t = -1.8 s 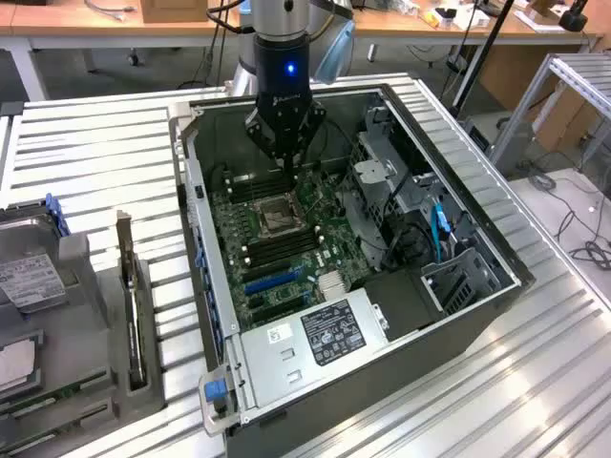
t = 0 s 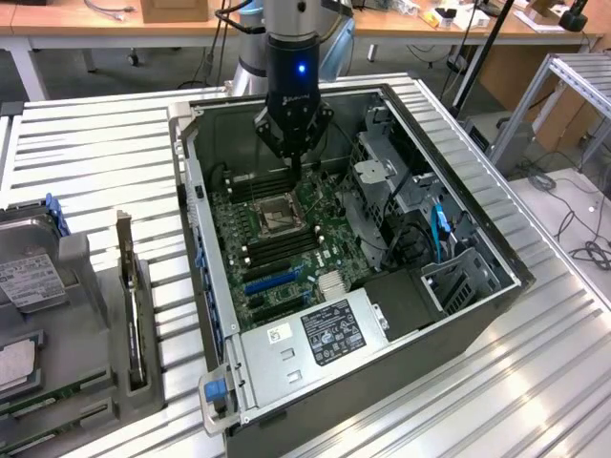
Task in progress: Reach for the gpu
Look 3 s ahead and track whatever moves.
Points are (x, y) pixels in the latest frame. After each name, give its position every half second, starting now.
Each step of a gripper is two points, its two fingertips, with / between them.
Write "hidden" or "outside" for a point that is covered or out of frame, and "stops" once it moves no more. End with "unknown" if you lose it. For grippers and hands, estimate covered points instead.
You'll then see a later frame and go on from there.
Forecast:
black robot gripper: (294, 179)/(300, 178) (301, 175)/(307, 175) (309, 172)/(315, 171) (314, 151)/(320, 151) stops

